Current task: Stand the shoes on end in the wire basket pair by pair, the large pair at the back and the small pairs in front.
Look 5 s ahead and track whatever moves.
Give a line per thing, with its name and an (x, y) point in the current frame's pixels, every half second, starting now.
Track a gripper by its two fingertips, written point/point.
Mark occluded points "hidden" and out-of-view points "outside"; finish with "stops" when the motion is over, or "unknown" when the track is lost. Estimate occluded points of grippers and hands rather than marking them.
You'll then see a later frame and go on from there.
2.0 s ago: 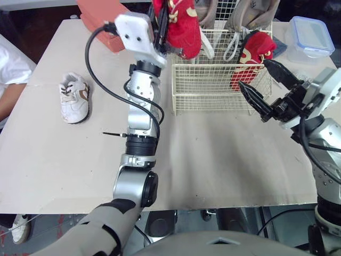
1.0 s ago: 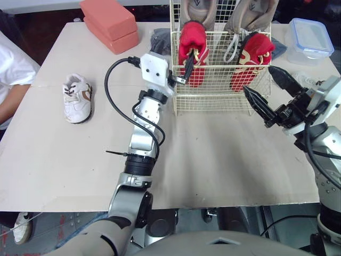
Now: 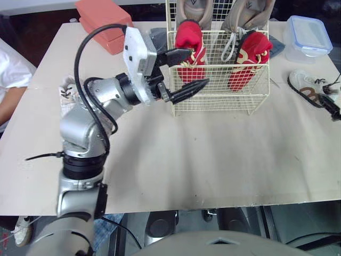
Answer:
white shoe with dark laces: (313, 90) (313, 90) (313, 90) (313, 90) (313, 90) (311, 82) (336, 11) (279, 54) (222, 97) (216, 97) (222, 87)
left gripper: (192, 52)/(209, 80) (198, 61)/(212, 93) (198, 65)/(211, 97) (198, 68)/(211, 99) (196, 66)/(209, 99) (196, 68)/(209, 100) (189, 75)/(198, 103) (191, 88)/(197, 115) (193, 100)/(196, 126) (198, 100)/(201, 117) (204, 96)/(207, 105)
right gripper: (318, 95)/(340, 83) (322, 96)/(340, 85) (322, 98)/(340, 86) (323, 97)/(339, 87) (325, 99)/(332, 92) (328, 91)/(331, 87) outside outside (234, 95)/(237, 97) (242, 104)/(248, 83) (247, 109)/(256, 71)

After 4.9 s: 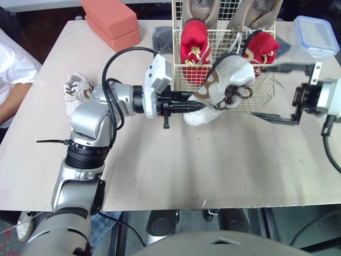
white shoe with dark laces: (221, 88) (226, 82) (226, 87) (256, 57) (260, 67) (260, 79) stops
white shoe with white laces: (76, 99) (76, 99) (76, 99) (76, 99) (76, 99) (76, 99) (76, 99) (76, 99) (76, 99) (72, 99) (61, 102)
left gripper: (202, 97)/(206, 106) (208, 92)/(212, 100) (209, 93)/(213, 104) (200, 82)/(210, 105) (195, 76)/(208, 102) (188, 73)/(203, 98) (153, 66)/(171, 86) (74, 66)/(97, 73) (46, 79)/(70, 80) (56, 92)/(68, 92) (55, 98)/(58, 108)
right gripper: (251, 113)/(258, 69) (231, 91)/(246, 76) (234, 93)/(240, 86) (266, 63)/(271, 58) (268, 70)/(273, 66) (267, 80)/(282, 78) (261, 101)/(287, 89) (239, 129)/(258, 101) (227, 135)/(245, 106) (225, 136)/(242, 106) (222, 135)/(240, 105)

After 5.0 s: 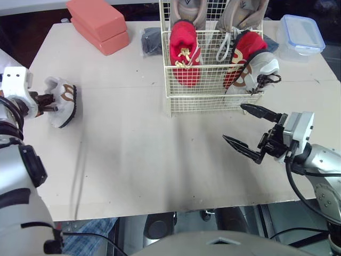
white shoe with white laces: (61, 102) (56, 66) (131, 13) (198, 26) (209, 37) (205, 55) (200, 70) (194, 60) (175, 58) (181, 73) (184, 82)
left gripper: (55, 98)/(58, 108) (47, 61)/(48, 76) (113, 0)/(117, 0) (183, 0)/(188, 1) (194, 16)/(201, 27) (190, 39)/(195, 50) (186, 59)/(189, 70) (180, 58)/(184, 65) (158, 58)/(164, 61) (168, 72)/(172, 78) (172, 80)/(177, 85)
right gripper: (222, 135)/(240, 105) (221, 125)/(239, 95) (213, 81)/(235, 55) (213, 51)/(235, 41) (215, 51)/(228, 49) (214, 71)/(224, 66) (215, 91)/(223, 81) (225, 106)/(242, 82) (243, 106)/(266, 80) (244, 113)/(270, 86) (241, 118)/(266, 92)

